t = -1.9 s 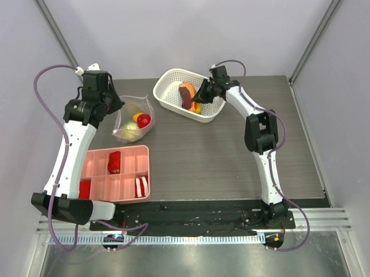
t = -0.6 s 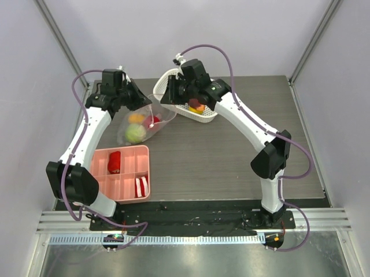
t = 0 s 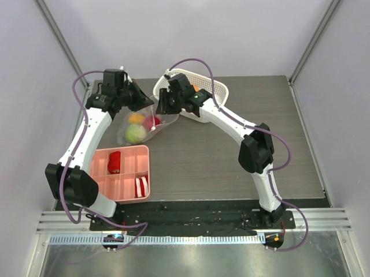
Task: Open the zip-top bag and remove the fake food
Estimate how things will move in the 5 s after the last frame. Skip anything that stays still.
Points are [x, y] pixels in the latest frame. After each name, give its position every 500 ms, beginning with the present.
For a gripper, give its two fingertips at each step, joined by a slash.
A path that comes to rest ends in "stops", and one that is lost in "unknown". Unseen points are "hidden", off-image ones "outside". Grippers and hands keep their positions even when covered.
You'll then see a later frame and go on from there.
clear zip-top bag: [145, 122] [146, 123] [147, 125] [146, 128] [147, 127] [149, 124] [155, 124] [164, 129] [164, 134] [163, 132] [161, 129]
red fake fruit: [152, 122] [154, 123] [155, 123] [154, 123] [155, 123] [155, 121] [160, 121] [169, 125] [172, 131] [169, 127] [165, 124]
green fake cabbage: [135, 133] [140, 135] [142, 136] [140, 135] [140, 134] [142, 134] [149, 135] [160, 139] [160, 140] [158, 138] [155, 135]
orange fake fruit: [137, 119] [137, 121] [137, 123] [137, 124] [137, 123] [138, 120] [144, 121] [155, 125] [156, 123] [153, 122] [150, 121]
robot's left gripper: [153, 102]/[153, 102] [152, 102]/[153, 102] [145, 115]/[145, 115] [144, 118]/[144, 118] [145, 118]/[145, 118] [148, 112]/[148, 112] [155, 102]/[155, 102] [152, 120]/[152, 120] [153, 122]/[153, 122] [160, 114]/[160, 113] [169, 109]/[169, 109]
robot's right gripper: [157, 112]/[163, 112] [151, 113]/[164, 113] [148, 121]/[162, 121] [149, 123]/[163, 123] [150, 119]/[159, 120] [154, 118]/[163, 118] [161, 109]/[173, 107] [161, 119]/[175, 115] [169, 129]/[182, 127] [176, 131]/[183, 131] [168, 121]/[180, 122]

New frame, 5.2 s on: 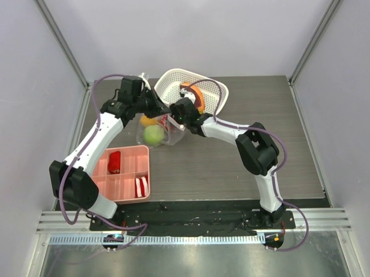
red fake fruit: [164, 122] [162, 122] [160, 122] [158, 121] [159, 122] [160, 123] [162, 124] [168, 122] [176, 120] [180, 116] [184, 117]
orange fake fruit: [149, 121] [145, 121] [142, 121] [139, 122] [138, 122] [139, 123] [140, 123] [143, 122] [149, 122] stops
robot's left gripper: [170, 110]/[170, 110] [170, 111]/[170, 111] [160, 114]/[160, 114] [144, 113]/[144, 113] [148, 110]/[148, 110] [151, 120]/[151, 120] [154, 124]/[154, 124] [147, 105]/[154, 102] [156, 107]/[163, 101] [163, 100]/[174, 93] [164, 108]/[176, 103]
robot's right gripper: [167, 120]/[180, 122] [159, 118]/[174, 120] [156, 119]/[171, 120] [154, 118]/[168, 119] [152, 118]/[166, 119] [153, 119]/[166, 120] [155, 121]/[166, 121] [161, 119]/[174, 119] [168, 117]/[182, 118] [168, 109]/[183, 111] [175, 111]/[188, 116]

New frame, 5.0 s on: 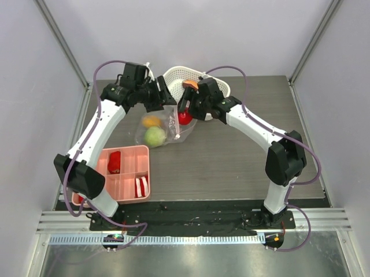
red fake fruit: [184, 117] [183, 117] [182, 117] [206, 86] [212, 92] [212, 98] [210, 98] hidden [209, 96] stops
yellow-green fake citrus: hidden hidden hidden [197, 106] [183, 96] [172, 91] [169, 91] stops
robot's left gripper: [164, 108]/[176, 103] [169, 111]/[176, 108] [169, 109]/[169, 109] [167, 111]/[168, 111] [167, 112]/[167, 112] [169, 112]/[169, 112] [170, 112]/[170, 112] [171, 112]/[171, 112] [171, 112]/[171, 112] [172, 109]/[173, 109] [173, 110]/[173, 110]
robot's right gripper: [175, 111]/[188, 116] [173, 110]/[186, 115] [175, 110]/[188, 114] [201, 74]/[215, 80] [207, 95]/[220, 98] [207, 89]/[225, 93] [198, 98]/[207, 100] [177, 118]/[179, 119] [171, 125]/[173, 125] [168, 126]/[171, 126] [163, 120]/[165, 121]

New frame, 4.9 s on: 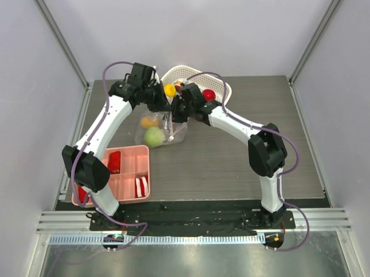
clear zip-top bag: [162, 125] [164, 126] [165, 126] [165, 126] [165, 128] [166, 128] [167, 129] [170, 128] [175, 124] [177, 122] [171, 121]
green fake cabbage: [154, 137] [155, 137] [155, 137] [155, 137] [157, 137] [159, 138] [161, 138] [166, 134] [171, 124] [173, 117] [168, 112]
orange fake fruit: [150, 122] [150, 122] [150, 122] [150, 122] [150, 122] [150, 122] [152, 123] [158, 123] [169, 124] [172, 124] [162, 123]
robot's left gripper: [173, 110]/[173, 109] [174, 111]/[176, 111] [143, 125]/[145, 124] [142, 136]/[143, 135] [145, 140]/[145, 140] [149, 141]/[149, 141] [149, 141]/[150, 141] [147, 122]/[153, 119] [151, 108]/[160, 101] [157, 102]/[166, 94] [156, 102]/[165, 93]
robot's right gripper: [163, 119]/[166, 120] [162, 123]/[165, 125] [161, 128]/[167, 131] [159, 129]/[169, 133] [159, 133]/[170, 137] [156, 132]/[169, 138] [157, 135]/[167, 139] [164, 129]/[174, 130] [172, 118]/[183, 118] [169, 114]/[181, 113] [164, 110]/[175, 109]

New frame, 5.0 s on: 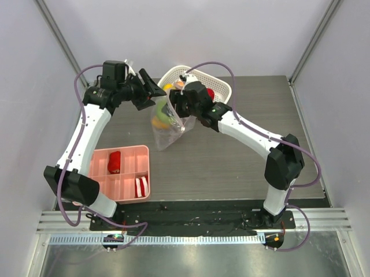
clear zip-top bag: [171, 121] [175, 126] [176, 131] [176, 134] [175, 134] [173, 132] [170, 128] stops
red fake fruit: [207, 95] [207, 95] [207, 95] hidden hidden hidden [207, 95] [207, 95] [205, 91] [202, 88] hidden
green fake cabbage: [168, 112] [168, 112] [170, 115] [172, 120] [173, 122] [175, 120] [188, 99] [214, 82] [214, 87] [214, 91] [212, 100]
orange fake fruit: [161, 122] [169, 130] [169, 133] [168, 132] [166, 130] [165, 128] stops
robot's left gripper: [156, 102]/[165, 93] [154, 102]/[163, 94] [157, 111]/[165, 104] [159, 114]/[169, 108] [162, 116]/[172, 110] [169, 110]/[169, 110] [162, 110]/[162, 110] [161, 113]/[161, 113] [161, 114]/[161, 113] stops
robot's right gripper: [164, 110]/[175, 109] [163, 103]/[175, 101] [165, 112]/[177, 112] [168, 112]/[180, 115] [169, 117]/[181, 121] [171, 118]/[183, 120] [181, 102]/[194, 102] [210, 82]/[221, 86] [205, 97]/[222, 99] [207, 99]/[225, 102] [191, 94]/[205, 97]

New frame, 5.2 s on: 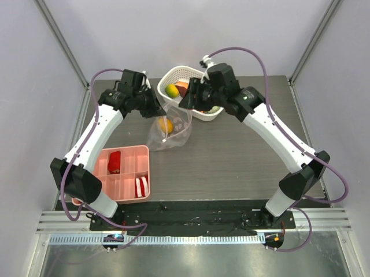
clear zip-top bag: [170, 128] [172, 128] [172, 130] [171, 129] [172, 129] [173, 131] stops
orange fake fruit: [165, 125] [165, 125] [164, 128] [161, 129] [161, 128] [160, 130] [158, 134] [153, 138] [152, 138] [152, 138] [157, 139]
robot's left gripper: [166, 114]/[166, 113] [170, 113]/[170, 113] [175, 112]/[176, 112] [176, 111]/[176, 111] [177, 112]/[177, 112] [181, 114]/[181, 114] [182, 115]/[183, 114] [153, 115]/[157, 113] [144, 137]/[144, 136] [141, 140]/[142, 140] [151, 141]/[151, 141]
robot's right gripper: [181, 105]/[190, 105] [177, 117]/[177, 117] [175, 124]/[176, 124] [175, 120]/[176, 121] [175, 121]/[176, 122] [174, 121]/[175, 122] [171, 127]/[176, 130] [174, 124]/[181, 127] [178, 121]/[185, 125] [171, 128]/[178, 131] [163, 133]/[172, 136]

